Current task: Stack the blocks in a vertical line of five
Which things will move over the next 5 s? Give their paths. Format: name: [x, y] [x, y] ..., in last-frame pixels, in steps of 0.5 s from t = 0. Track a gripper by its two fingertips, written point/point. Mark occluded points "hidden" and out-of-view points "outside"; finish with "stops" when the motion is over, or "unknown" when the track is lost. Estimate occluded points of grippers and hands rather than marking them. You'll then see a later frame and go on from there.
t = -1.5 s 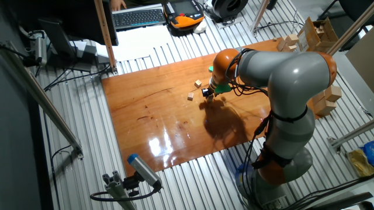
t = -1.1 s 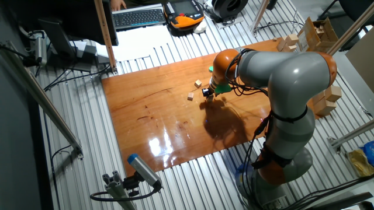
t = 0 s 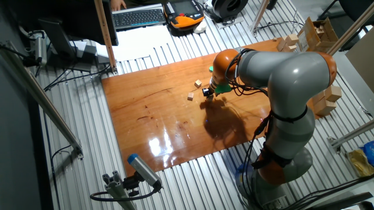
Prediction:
gripper: [207, 96]/[214, 95] [207, 96]/[214, 95] [207, 96]/[215, 95] [207, 95]/[215, 94] [207, 95]/[215, 94] [206, 95]/[214, 94] [206, 94]/[214, 93] [206, 90]/[214, 90] [200, 90]/[208, 89] [195, 90]/[204, 90] [191, 91]/[199, 92]

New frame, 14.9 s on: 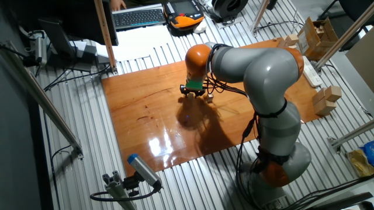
small wooden cube: [191, 96] [191, 96] [191, 96] [191, 96] [192, 94] [196, 93] [201, 92] [205, 92] [209, 93] stops
gripper: [186, 95]/[194, 96] [186, 96]/[194, 97] [186, 96]/[194, 97] [188, 96]/[193, 97] [188, 95]/[193, 96] [192, 94]/[197, 94] [197, 93]/[202, 92] [201, 93]/[205, 93] [204, 93]/[209, 93] [206, 94]/[211, 93] [209, 92]/[213, 91]

